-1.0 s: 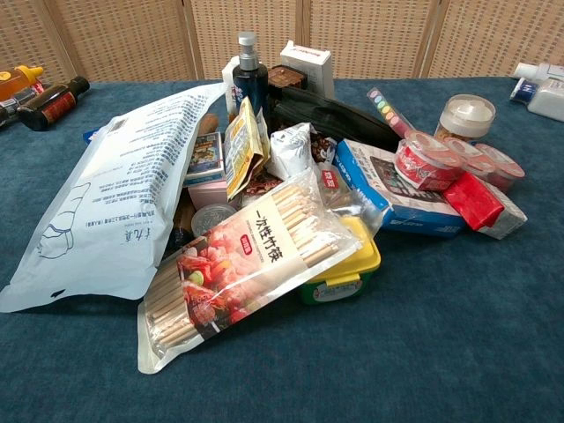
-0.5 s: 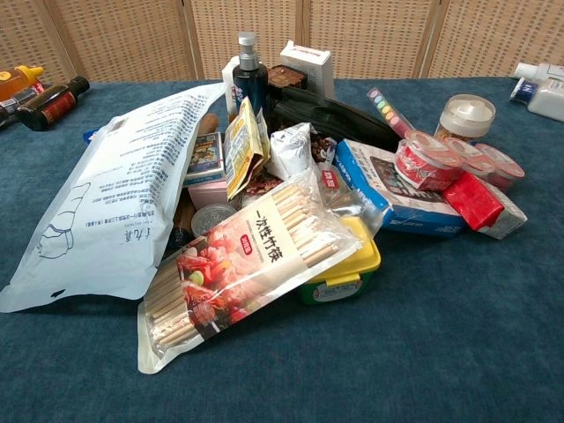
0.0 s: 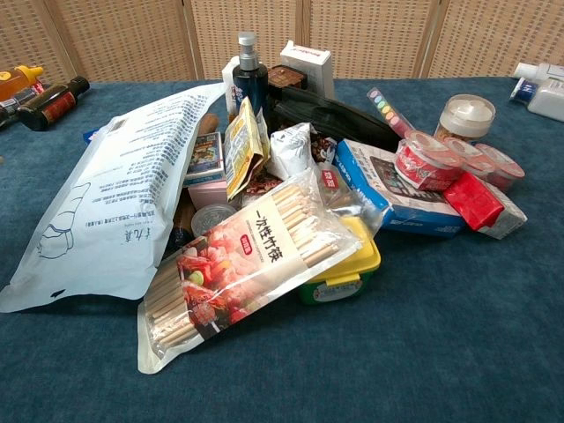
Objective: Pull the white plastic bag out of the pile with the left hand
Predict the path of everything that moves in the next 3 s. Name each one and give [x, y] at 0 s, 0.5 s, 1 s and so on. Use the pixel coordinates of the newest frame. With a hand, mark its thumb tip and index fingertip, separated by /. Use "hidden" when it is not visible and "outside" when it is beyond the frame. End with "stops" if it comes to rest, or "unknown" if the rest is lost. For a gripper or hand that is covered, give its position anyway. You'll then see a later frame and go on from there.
white plastic bag with blue print: [115, 201] [115, 201] [117, 199] [117, 186] [99, 136] [70, 51] hidden
left robot hand: outside [75, 261]/[74, 169] [90, 259]/[89, 182] [87, 224]/[85, 167] [70, 164]/[60, 115] outside outside

